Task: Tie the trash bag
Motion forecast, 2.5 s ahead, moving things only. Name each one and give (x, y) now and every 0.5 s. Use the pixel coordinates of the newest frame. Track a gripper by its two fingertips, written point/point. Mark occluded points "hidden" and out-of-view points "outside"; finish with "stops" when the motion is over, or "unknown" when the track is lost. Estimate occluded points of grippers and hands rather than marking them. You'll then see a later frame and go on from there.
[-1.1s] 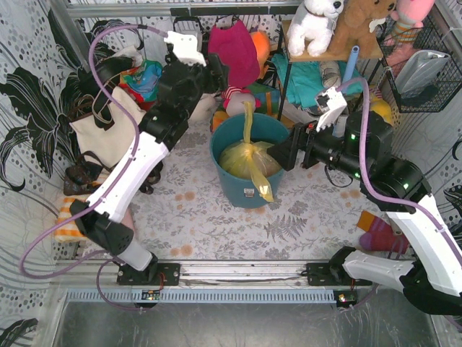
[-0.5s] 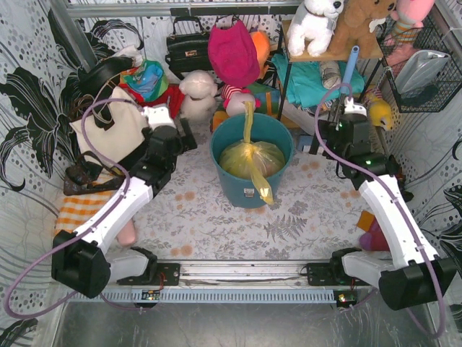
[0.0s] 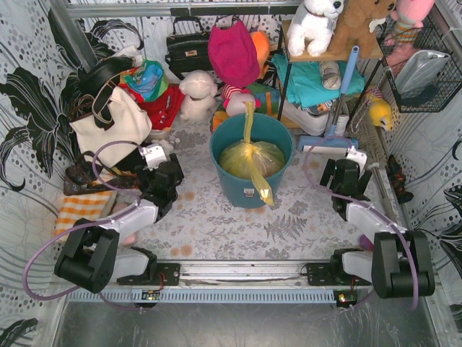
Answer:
robot's left gripper: (149, 173)/(173, 165) (143, 171)/(166, 164) (147, 165)/(170, 161) stops
robot's right gripper: (331, 175)/(355, 182) (329, 165)/(353, 170) (324, 164)/(348, 166) stops

